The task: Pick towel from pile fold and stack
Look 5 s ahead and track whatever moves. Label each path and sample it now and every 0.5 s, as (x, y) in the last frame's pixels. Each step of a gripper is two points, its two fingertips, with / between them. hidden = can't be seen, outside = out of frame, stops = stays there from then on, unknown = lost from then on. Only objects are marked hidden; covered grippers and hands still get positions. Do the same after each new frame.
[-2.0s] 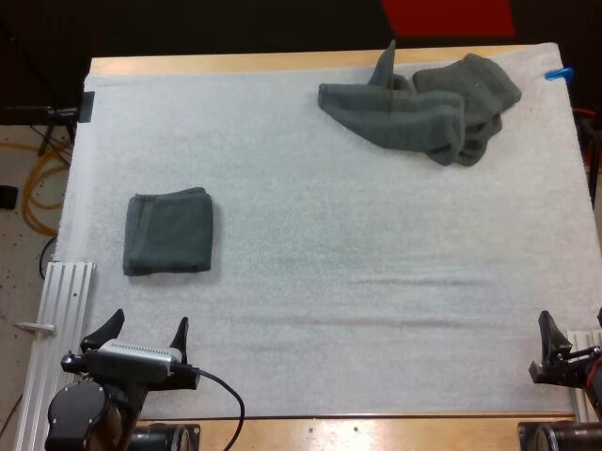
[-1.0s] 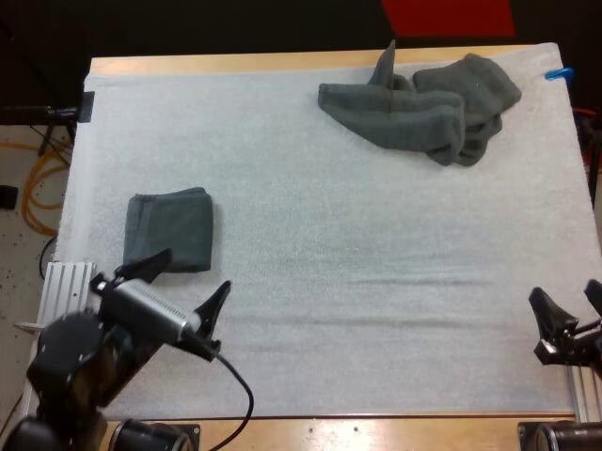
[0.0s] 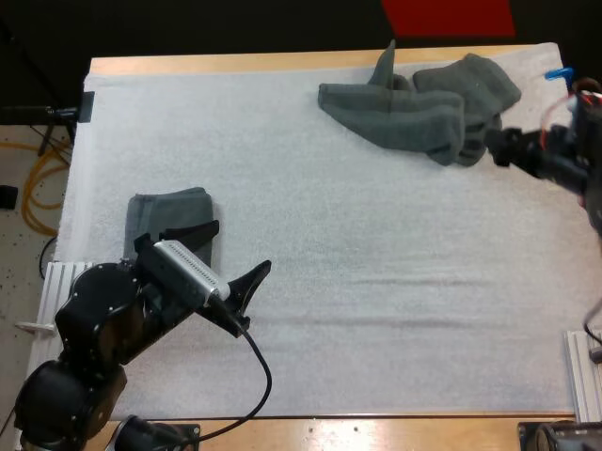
dark gray towel: (395, 115) (395, 115) (400, 111) (430, 101) (471, 141) (420, 191) (368, 241) (337, 271) (338, 272) (362, 210) (368, 184)
dark gray towel: (470, 101) (470, 101) (469, 99) (474, 95) (490, 126) (445, 170) (401, 214) (374, 241) (373, 241) (380, 202) (391, 195)
robot's left gripper: (221, 231)/(267, 262) (228, 227)/(273, 255) (228, 226)/(273, 252) (228, 226)/(273, 252) (228, 233)/(272, 260) (217, 248)/(262, 279) (217, 248)/(262, 280) (220, 261)/(263, 290) stops
robot's right gripper: (492, 137)/(538, 128) (465, 120)/(505, 117) (461, 124)/(478, 122) (492, 38)/(500, 34) (470, 104)/(480, 99) (364, 193)/(388, 171) (372, 219)/(427, 170) (368, 273)/(416, 234) (360, 293)/(391, 272) (387, 173)/(390, 171) (405, 160)/(408, 157)

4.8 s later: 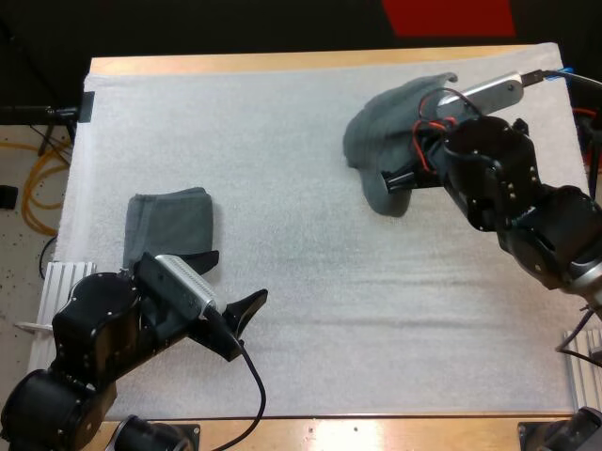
dark gray towel: (393, 127) (331, 269) (314, 285) stops
dark gray towel: (397, 153) (381, 258) (378, 256) (378, 256) (412, 211) (446, 167) (459, 167) (463, 168) (503, 86) (462, 131) (463, 130)
robot's right gripper: (424, 121)/(428, 119) (321, 241)/(342, 220) (366, 243)/(406, 205) (411, 286)/(453, 263) (416, 269)/(423, 267) (453, 116)/(454, 116) (481, 140)/(481, 139) (508, 85)/(509, 85) (548, 19)/(549, 19) (498, 64)/(558, 51) (426, 140)/(473, 115)

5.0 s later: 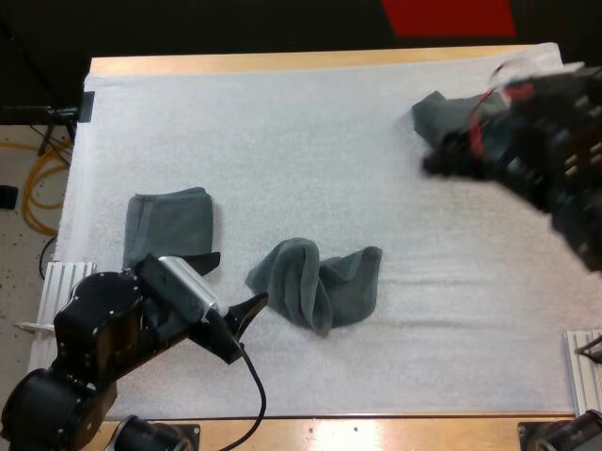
dark gray towel: (316, 284) (316, 284) (314, 283) (324, 250) (376, 199) (369, 242) (369, 242) (369, 242) (384, 220) (438, 184) (417, 215)
robot's left gripper: (221, 263)/(264, 293) (211, 284)/(256, 310) stops
robot's right gripper: (426, 140)/(473, 115) (326, 286)/(358, 263) (307, 314)/(334, 295) (316, 277)/(317, 277) (423, 173)/(425, 172) (334, 243)/(369, 215) (378, 241)/(407, 225) (369, 249)/(388, 241) (399, 167)/(399, 166) (496, 81)/(497, 81) (320, 262)/(320, 261)

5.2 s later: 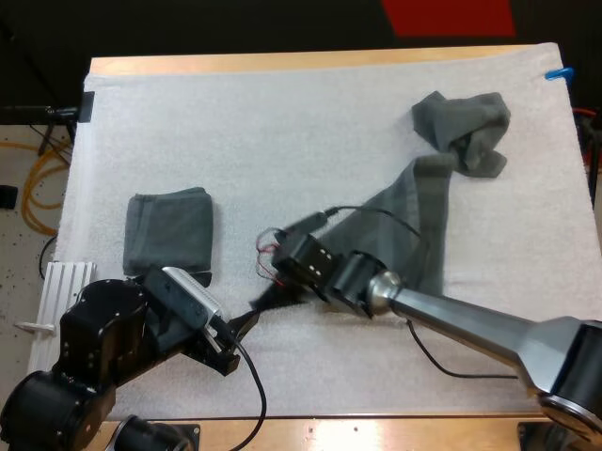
dark gray towel: (386, 246) (363, 250) (363, 250) (363, 250) (363, 250) (365, 250) (373, 256) (380, 261) (381, 259) (382, 257) (386, 217)
robot's left gripper: (212, 282)/(256, 310) (212, 282)/(256, 310) (211, 273)/(256, 304) (218, 267)/(262, 296) (217, 274)/(261, 302) (217, 274)/(261, 303) (231, 270)/(273, 294) (262, 284)/(300, 297) (274, 287)/(296, 292) (305, 298)/(305, 298) (289, 222)/(289, 222)
robot's right gripper: (280, 272)/(280, 271) (245, 275)/(272, 239) (334, 251)/(366, 216) (409, 297)/(449, 275) (383, 303)/(422, 299) (388, 294)/(404, 296) (409, 299)/(410, 299) (423, 305)/(424, 305) (423, 305)/(424, 305) (425, 294)/(425, 294) (455, 192)/(456, 192)

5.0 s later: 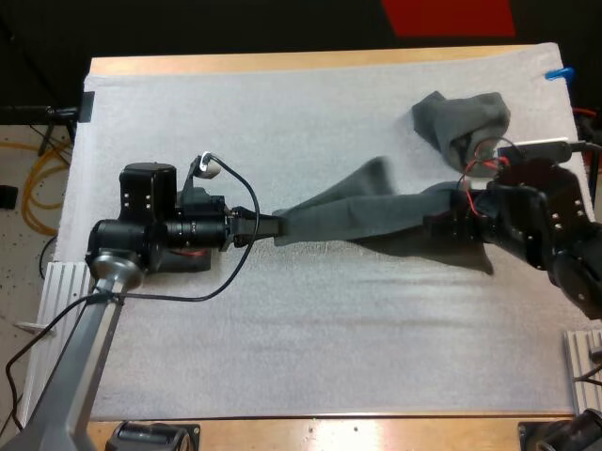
dark gray towel: (386, 217) (374, 251) (370, 310) (367, 292) (365, 269) (365, 246) stops
robot's left gripper: (289, 222)/(289, 222) (298, 247)/(298, 247) (281, 304)/(281, 304) (290, 263)/(290, 263) (296, 211)/(296, 211) (291, 191)/(294, 190) (278, 140)/(306, 132) (222, 169)/(272, 181) (205, 237)/(258, 255) (213, 279)/(262, 290) (215, 278)/(264, 289)
robot's right gripper: (455, 192)/(456, 192) (452, 230)/(452, 230) (456, 293)/(456, 293) (426, 246)/(426, 246) (412, 196)/(413, 196) (429, 179)/(432, 179) (428, 131)/(467, 131) (462, 161)/(512, 148) (480, 251)/(530, 240) (453, 300)/(494, 302) (428, 286)/(461, 293)

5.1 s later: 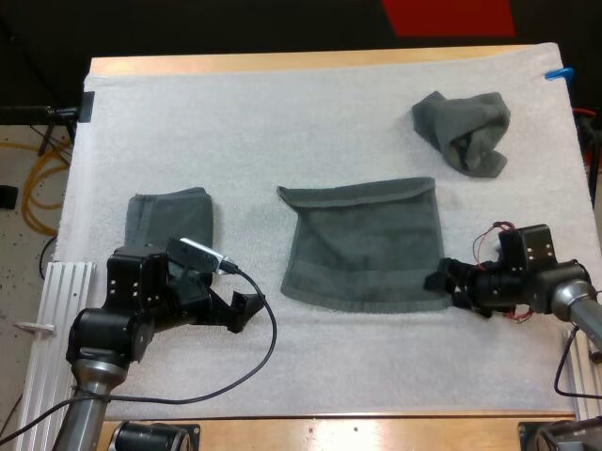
dark gray towel: (365, 244) (365, 244) (379, 258) (379, 258) (379, 258) (379, 258) (376, 257) (371, 258) (368, 256) (365, 235) (365, 232)
robot's left gripper: (215, 278)/(264, 289) (220, 275)/(267, 288) (239, 271)/(280, 289) (274, 280)/(322, 297) (292, 280)/(335, 293) (314, 290)/(338, 297) (316, 313)/(318, 314) (305, 320)/(307, 320) (294, 293)/(296, 293) (300, 246)/(301, 245) (299, 228)/(301, 227)
robot's right gripper: (429, 287)/(457, 294) (439, 295)/(441, 296) (462, 314)/(463, 314) (462, 312)/(463, 312) (462, 312)/(463, 312) (462, 312)/(463, 312) (462, 311)/(463, 311) (461, 310)/(462, 310) (455, 287)/(455, 288) (441, 235)/(441, 236) (442, 232)/(443, 233)

